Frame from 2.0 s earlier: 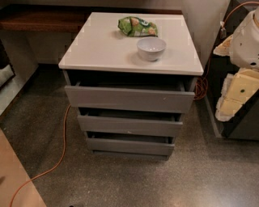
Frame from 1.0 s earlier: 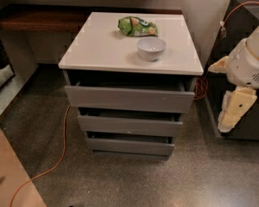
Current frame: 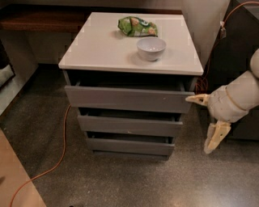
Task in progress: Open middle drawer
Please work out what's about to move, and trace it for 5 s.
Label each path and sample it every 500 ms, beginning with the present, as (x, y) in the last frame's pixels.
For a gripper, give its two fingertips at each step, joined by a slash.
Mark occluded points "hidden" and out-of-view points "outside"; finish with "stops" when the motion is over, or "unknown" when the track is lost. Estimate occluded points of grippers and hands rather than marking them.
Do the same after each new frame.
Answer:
robot gripper: (186, 99)/(207, 152) (183, 102)/(202, 154) (180, 105)/(197, 155) (173, 112)/(184, 157) (165, 116)/(174, 157) (158, 118)/(166, 156) (153, 120)/(161, 154) (153, 119)/(161, 154) (152, 118)/(159, 153) (150, 116)/(155, 150) (149, 114)/(153, 148)

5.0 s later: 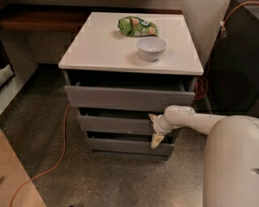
gray wooden drawer: (130, 123) (130, 123) (130, 123) (130, 124) (129, 125) (129, 126) (129, 126) (129, 126) (129, 126) (129, 127) (129, 128)
robot gripper: (149, 114)/(153, 148) (149, 115)/(151, 143) (148, 118)/(148, 135) (147, 121)/(147, 132) (147, 123)/(147, 131) (147, 124)/(147, 132) (146, 124)/(147, 132) (146, 125)/(147, 137) (146, 125)/(146, 142) (146, 127)/(146, 141) (145, 128)/(145, 139)

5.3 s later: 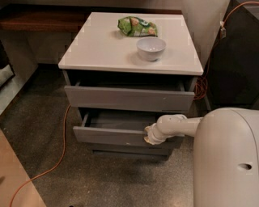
robot gripper: (145, 129)/(144, 139) (145, 129)/(144, 140) (145, 129)/(144, 142) (146, 130)/(143, 155) (148, 131)/(142, 168) (148, 128)/(142, 165) (150, 120)/(143, 156) (149, 123)/(145, 142) (149, 125)/(148, 127) stops

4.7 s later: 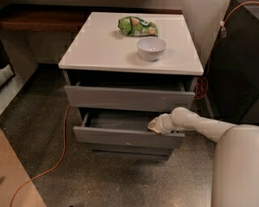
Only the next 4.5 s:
gray wooden drawer: (129, 129) (129, 129) (129, 130) (129, 132) (128, 135) (128, 137) (127, 139) (127, 142) (127, 144) (127, 144)
robot gripper: (149, 125)/(148, 128) (147, 125)/(147, 127) (146, 127)/(146, 129) (145, 130)/(145, 133) (144, 135)/(143, 137) (142, 139)/(142, 142) (141, 142)/(140, 144) (141, 146)/(140, 148) (142, 149)/(142, 152) (144, 150)/(144, 153)

